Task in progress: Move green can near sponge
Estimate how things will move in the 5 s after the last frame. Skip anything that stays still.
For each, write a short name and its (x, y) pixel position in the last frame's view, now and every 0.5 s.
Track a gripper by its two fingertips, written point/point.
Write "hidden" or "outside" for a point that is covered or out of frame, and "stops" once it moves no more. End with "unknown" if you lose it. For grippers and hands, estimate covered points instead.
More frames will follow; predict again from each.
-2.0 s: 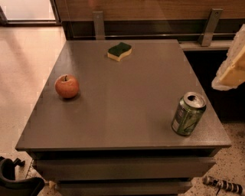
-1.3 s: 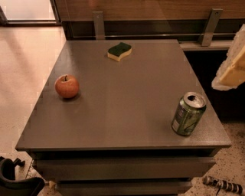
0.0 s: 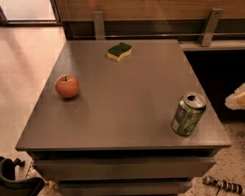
robot gripper: (227, 103)/(243, 31) (216, 115)/(237, 47) (201, 130)/(223, 65) (198, 129)/(219, 69) (194, 129)/(216, 73) (192, 132)/(211, 78) (190, 135)/(206, 83) (184, 135)/(197, 89) (175, 125)/(187, 97) (174, 122)/(186, 98) (173, 119)/(185, 98)

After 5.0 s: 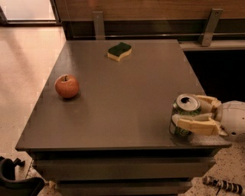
green soda can: (185, 116) (181, 108) (172, 91) (165, 76) (161, 62) (159, 54) (158, 51) (151, 45) (146, 46) (143, 47) (142, 47)
robot gripper: (173, 119)/(185, 98) (171, 110)/(181, 91) (162, 92)/(171, 75) (156, 75)/(165, 61) (152, 60)/(161, 49) (150, 52)/(159, 41) (149, 49)/(158, 38) (143, 42)/(152, 33) (139, 43)/(147, 35) (136, 45)/(144, 37) (135, 45)/(143, 37)

